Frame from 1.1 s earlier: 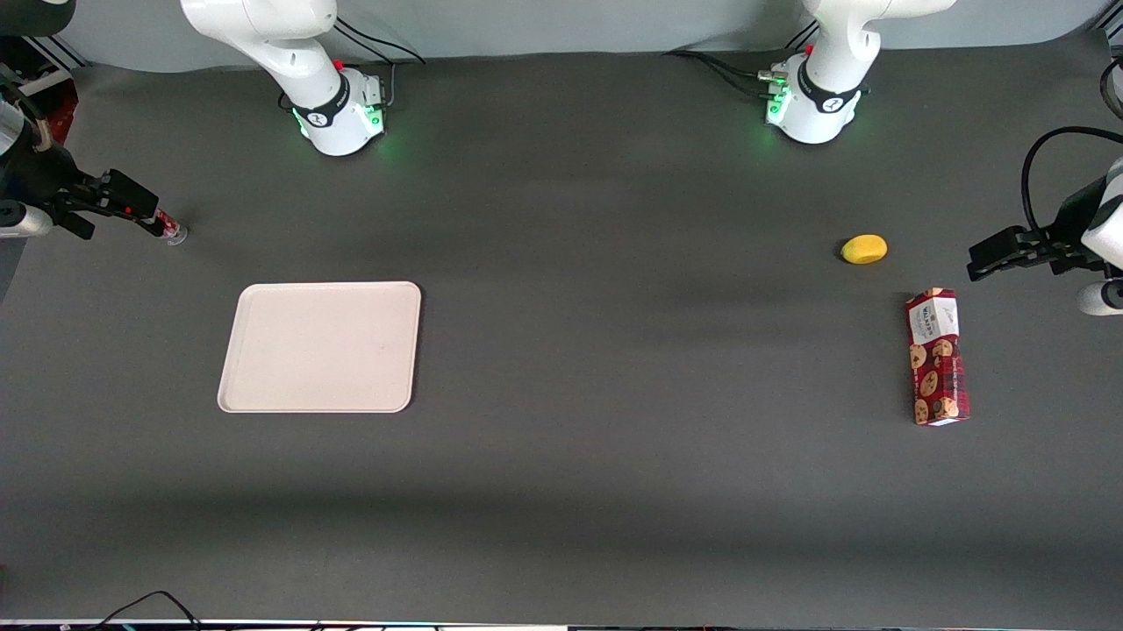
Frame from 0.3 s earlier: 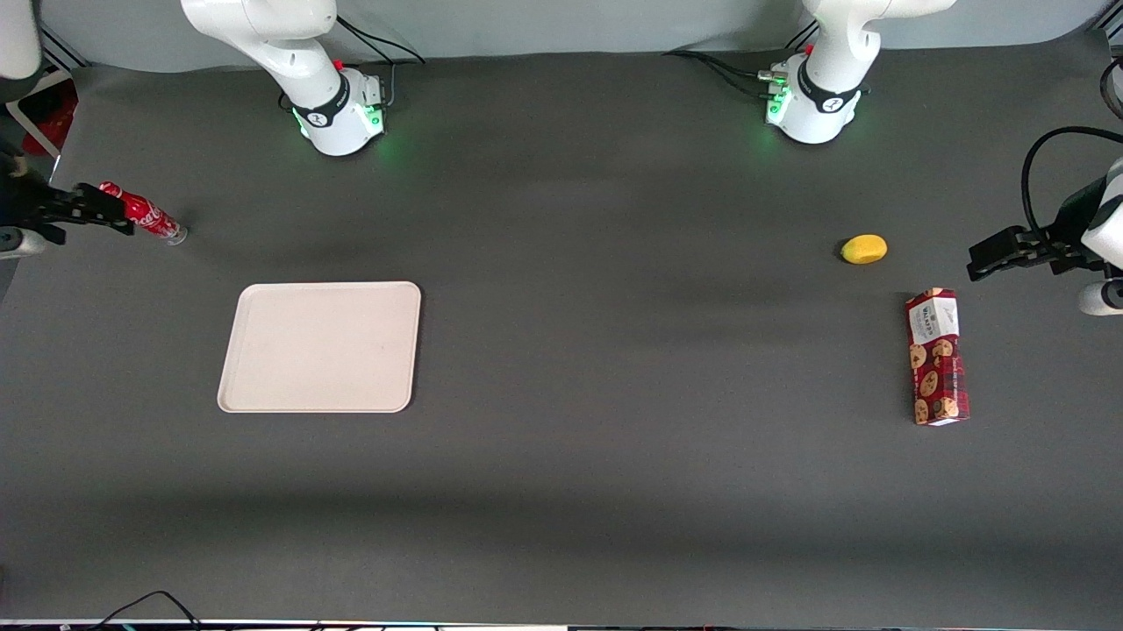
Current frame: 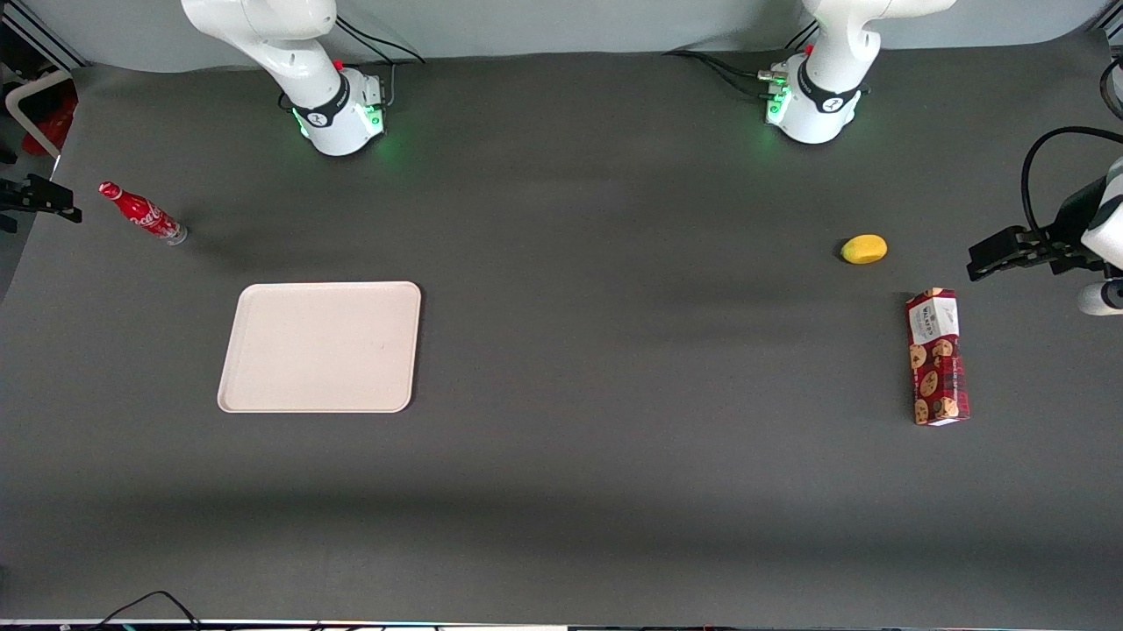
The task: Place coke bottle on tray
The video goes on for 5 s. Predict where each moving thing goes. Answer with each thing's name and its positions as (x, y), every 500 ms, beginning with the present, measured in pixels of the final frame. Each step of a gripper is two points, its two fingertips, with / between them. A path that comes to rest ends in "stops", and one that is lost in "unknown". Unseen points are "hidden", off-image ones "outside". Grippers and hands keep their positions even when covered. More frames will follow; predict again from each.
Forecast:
red coke bottle: (146, 214) (146, 214) (146, 214) (146, 214) (146, 214) (146, 214) (146, 214) (143, 213) (103, 205) (51, 213) (133, 280)
gripper: (18, 227)/(78, 218) (47, 214)/(99, 204) (72, 207)/(121, 198) (81, 205)/(128, 196) (87, 204)/(134, 195) (92, 202)/(134, 194) (104, 203)/(130, 198) (112, 202)/(127, 199) (56, 193)/(74, 188) outside/(16, 186) (87, 269)/(110, 262)

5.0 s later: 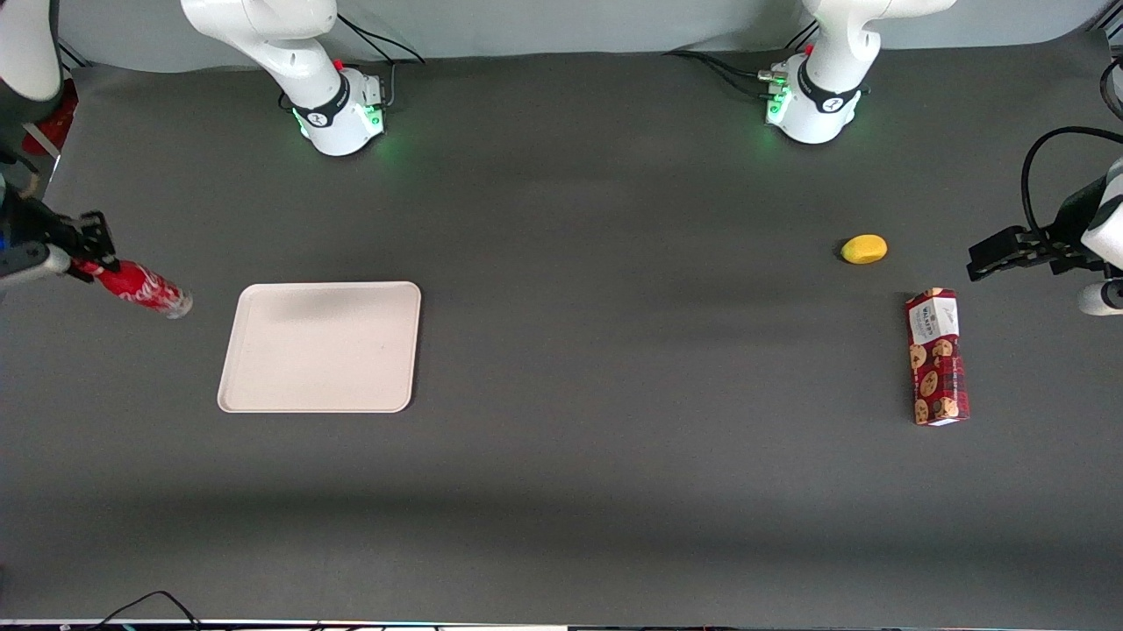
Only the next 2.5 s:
red coke bottle: (140, 286) (176, 311) (212, 336) (233, 351) stops
gripper: (93, 277)/(116, 269) (159, 354)/(178, 346) (195, 349)/(212, 343) (186, 349)/(219, 339) (128, 345)/(185, 330) (91, 308)/(157, 301)

